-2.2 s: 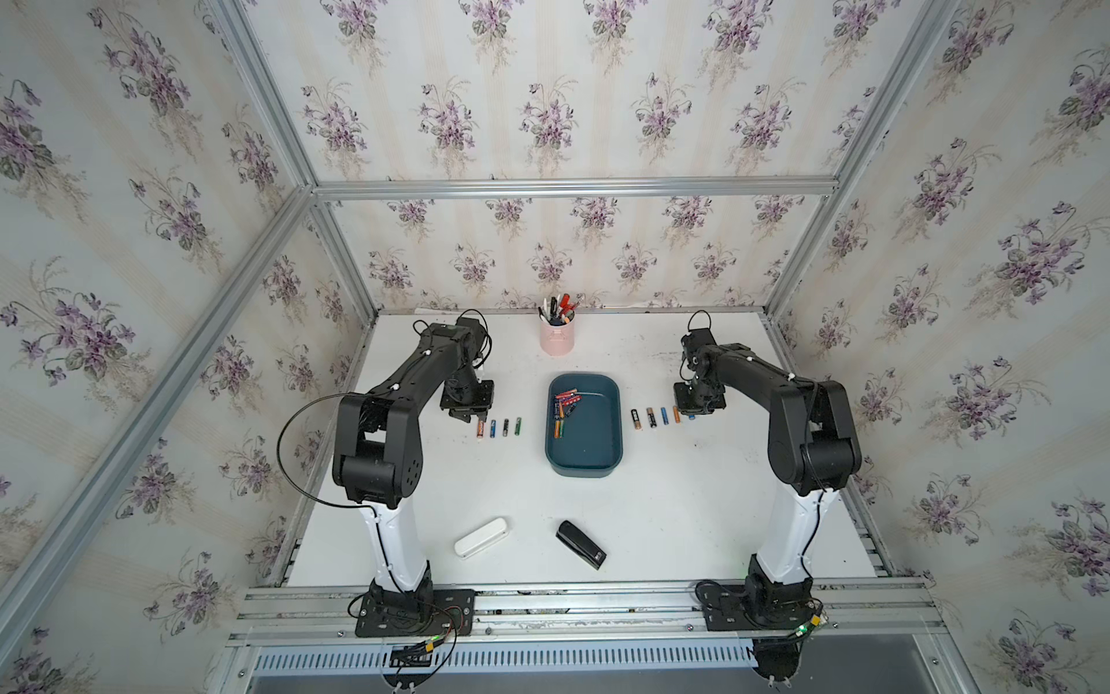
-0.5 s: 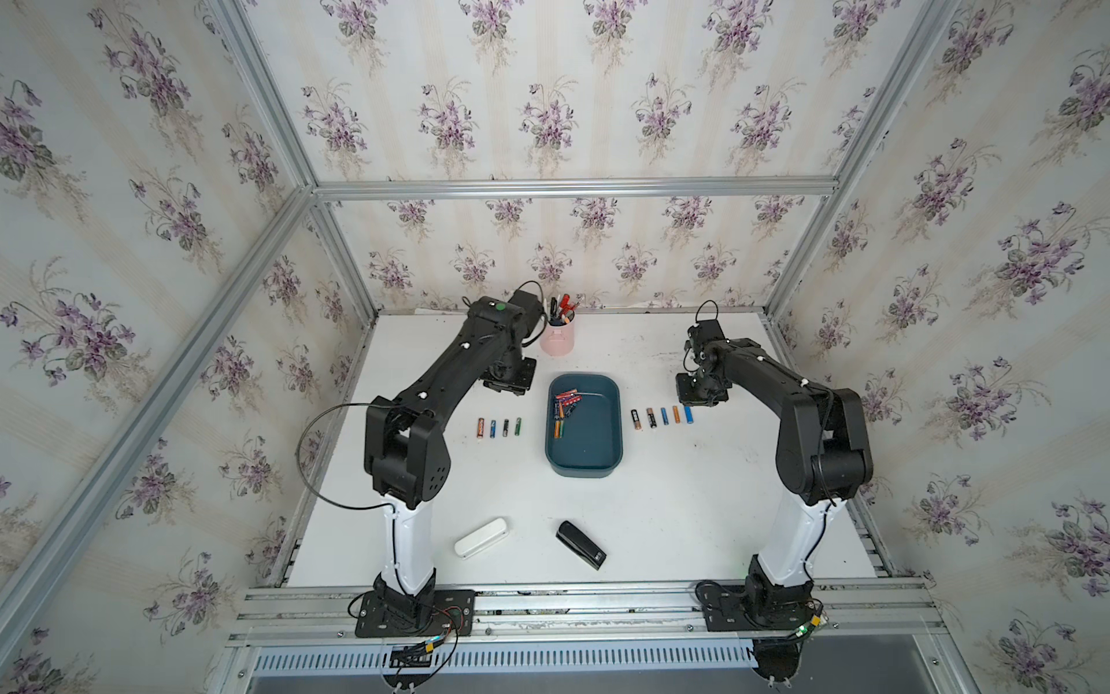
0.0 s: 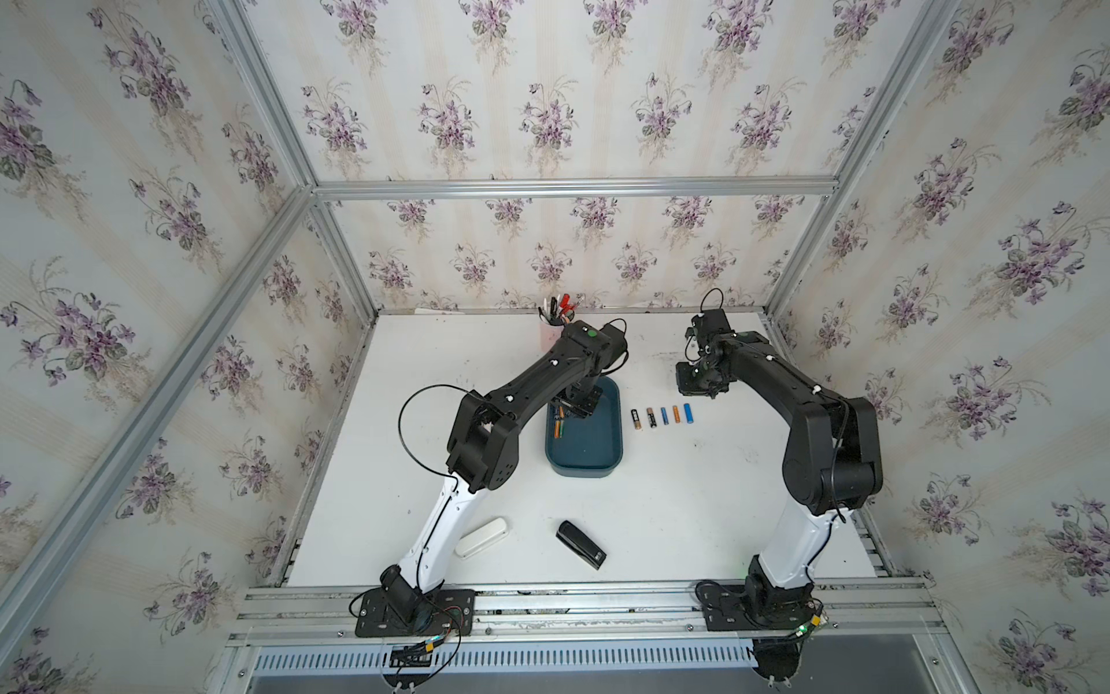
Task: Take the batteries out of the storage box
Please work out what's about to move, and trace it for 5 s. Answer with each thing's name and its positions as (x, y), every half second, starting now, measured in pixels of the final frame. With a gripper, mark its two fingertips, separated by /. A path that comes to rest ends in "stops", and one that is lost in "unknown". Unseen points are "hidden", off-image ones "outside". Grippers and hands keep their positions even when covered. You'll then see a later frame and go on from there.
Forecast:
green battery: (562, 425) (562, 425) (562, 425) (562, 425) (566, 428) (562, 420) (520, 414) (468, 421) (459, 428) stops
robot's left gripper: (559, 406)/(574, 414) (562, 418)/(575, 425) (561, 423)/(573, 430) (561, 429)/(572, 434) (571, 436)/(576, 438) (583, 425)/(587, 426) (541, 409)/(545, 409) (469, 429)/(474, 429) (465, 431)/(469, 430) stops
robot's right gripper: (680, 390)/(691, 390) (680, 389)/(691, 389) (680, 389)/(690, 389) (680, 388)/(691, 388) (679, 385)/(689, 385) (669, 383)/(679, 383) (657, 376)/(667, 376) stops

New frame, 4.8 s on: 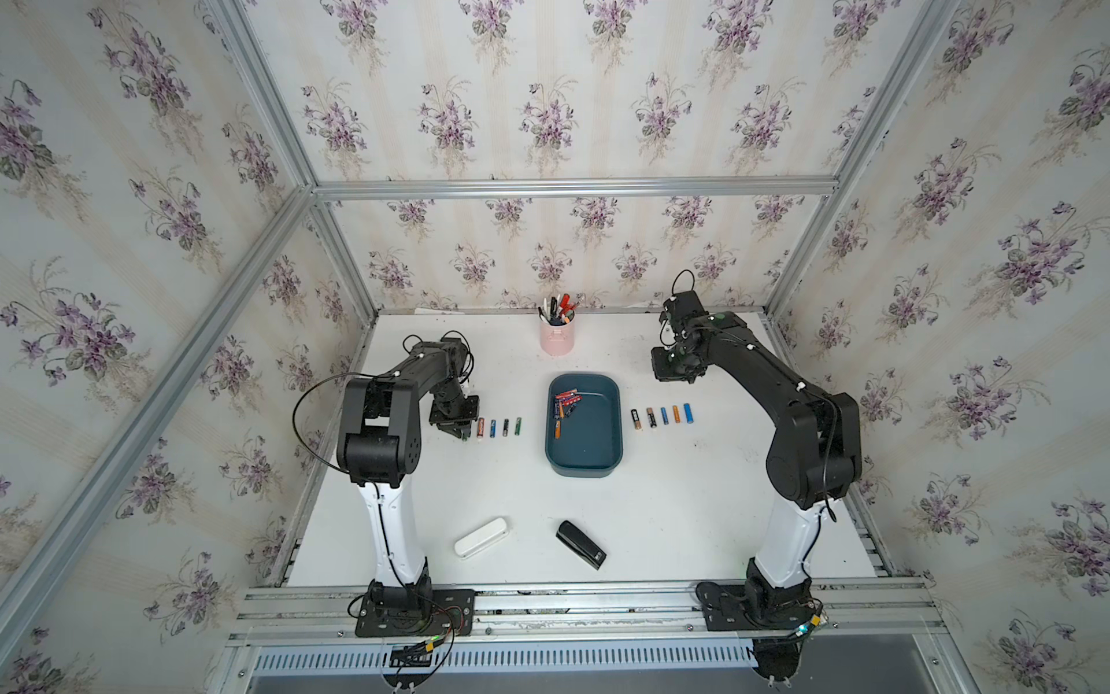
orange battery: (557, 429) (557, 429) (557, 429) (557, 429) hidden hidden hidden (574, 427) (616, 398) (673, 396) (703, 407)
robot's right gripper: (657, 376)/(667, 375) (645, 374)/(655, 373) (582, 409)/(592, 407) (559, 420)/(569, 419) (553, 430)/(562, 430) (563, 427)/(572, 425) (567, 427)/(571, 426) (569, 424)/(573, 423) (592, 390)/(596, 390) (678, 390)/(682, 390) (704, 404)/(708, 404)

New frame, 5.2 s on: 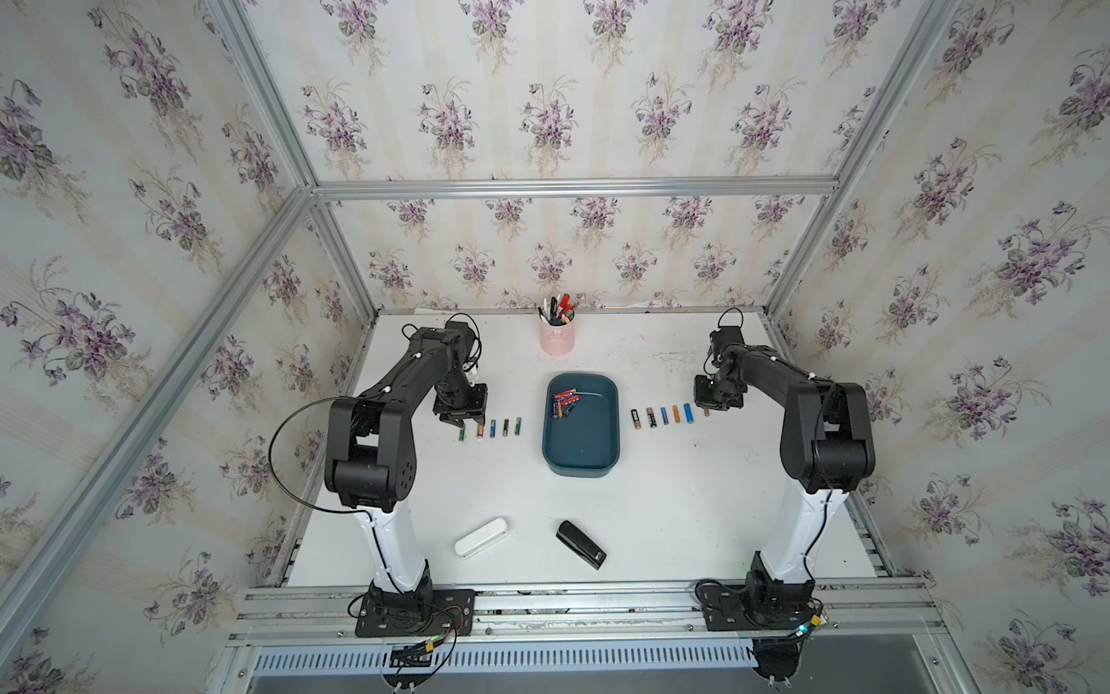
black battery: (565, 409) (565, 409) (565, 409) (565, 409) (565, 409) (565, 409) (565, 409) (544, 412) (508, 417) (472, 421) (452, 431)
robot's left gripper: (463, 425)/(483, 424) (463, 425)/(483, 424) (463, 423)/(484, 422) (481, 401)/(502, 404) (558, 395)/(577, 404) (565, 404)/(581, 413) (569, 410)/(578, 415) (575, 415)/(578, 417) (575, 412)/(578, 413) (500, 406)/(504, 406) (450, 432)/(453, 431)
robot's right gripper: (703, 406)/(707, 406) (701, 408)/(705, 409) (699, 406)/(707, 407) (692, 392)/(703, 393) (669, 381)/(680, 382) (668, 378)/(678, 379) (670, 376)/(680, 377) (670, 380)/(680, 381) (663, 387)/(673, 388) (646, 379)/(656, 380) (646, 373)/(657, 374)

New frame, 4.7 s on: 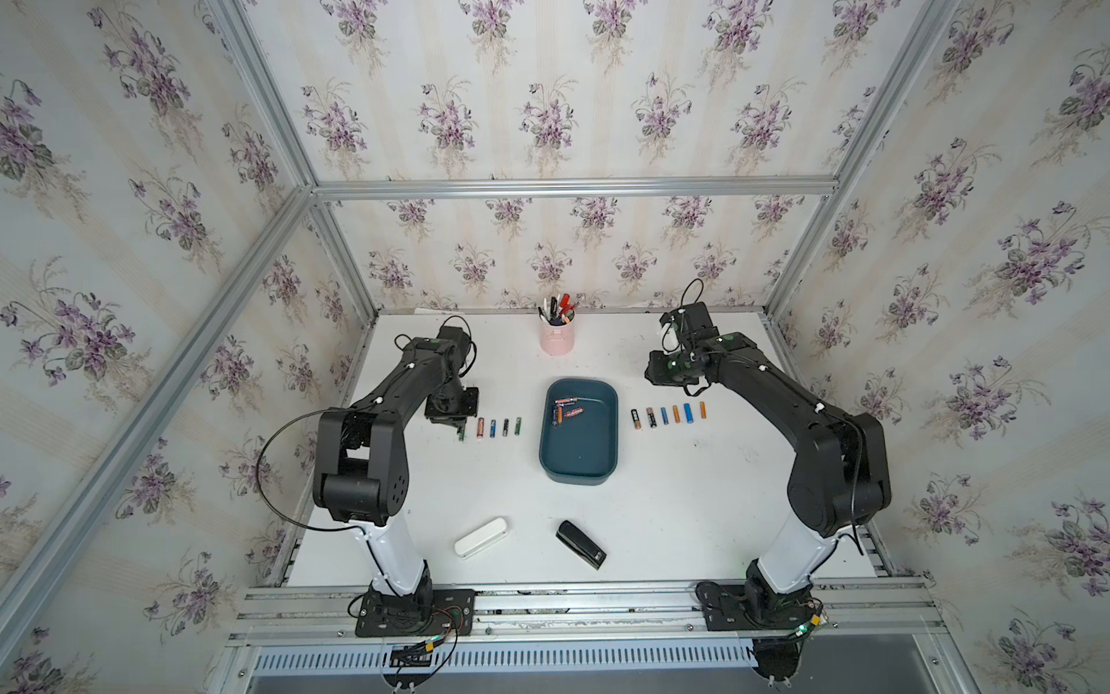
robot's left gripper: (460, 425)/(463, 425) (448, 432)/(452, 432) (448, 434)/(452, 434) (443, 432)/(453, 431) (436, 414)/(450, 413) (439, 413)/(454, 412) (512, 389)/(526, 392) (568, 390)/(583, 396) (570, 399)/(585, 407) (571, 407)/(584, 414) (571, 415)/(580, 419)
robot's right gripper: (646, 375)/(656, 376) (647, 373)/(657, 373) (649, 374)/(660, 374) (649, 372)/(660, 372) (641, 378)/(651, 378) (629, 376)/(639, 376) (623, 376)/(634, 375) (648, 377)/(660, 377) stops

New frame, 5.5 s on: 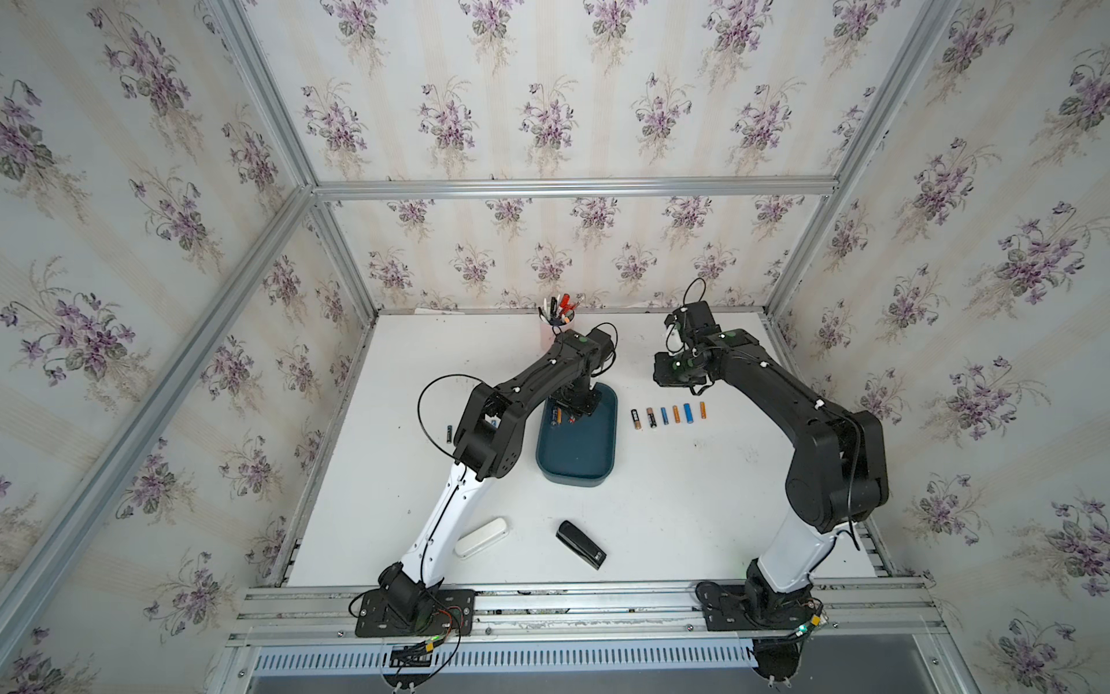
red battery: (572, 415) (566, 410) (504, 409) (447, 424) (434, 434) (436, 434) (437, 434) (433, 434) stops
robot's left gripper: (574, 415)/(578, 417) (572, 408)/(577, 410) (508, 406)/(513, 406) (439, 433)/(444, 433) (434, 437)/(439, 436) (434, 436)/(441, 436) (431, 431)/(446, 430) (449, 403)/(469, 403) (481, 411)/(502, 412) (478, 425)/(498, 426) (478, 426)/(498, 428)
robot's right gripper: (654, 378)/(665, 378) (653, 378)/(663, 378) (651, 376)/(662, 377) (651, 375)/(662, 375) (651, 374)/(662, 374) (651, 373)/(661, 373) (651, 374)/(662, 374) (636, 377)/(647, 377) (571, 407)/(581, 406) (560, 412)/(570, 411) (558, 413)/(568, 412)

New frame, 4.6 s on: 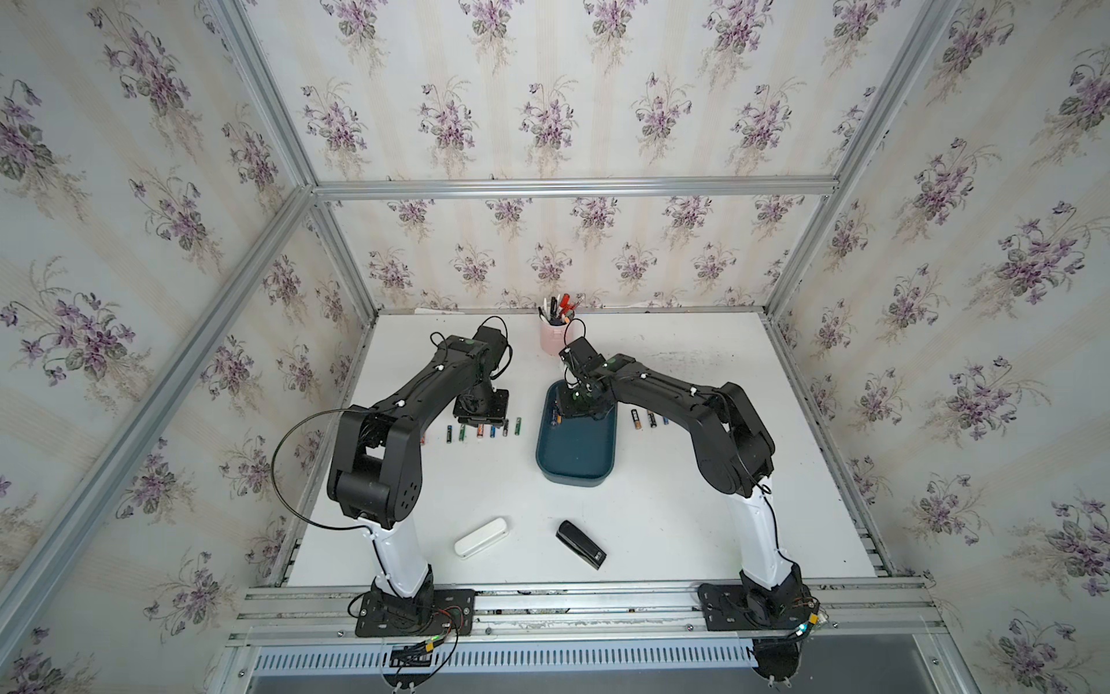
robot's right gripper: (559, 412)/(569, 411) (558, 414)/(568, 412) (559, 414)/(569, 412) (559, 415)/(570, 412) (568, 415)/(579, 412) (566, 422)/(576, 419) (569, 420)/(572, 419) (571, 418)/(575, 417) (576, 417)/(580, 416) (608, 418)/(612, 417) (638, 448)/(642, 447)

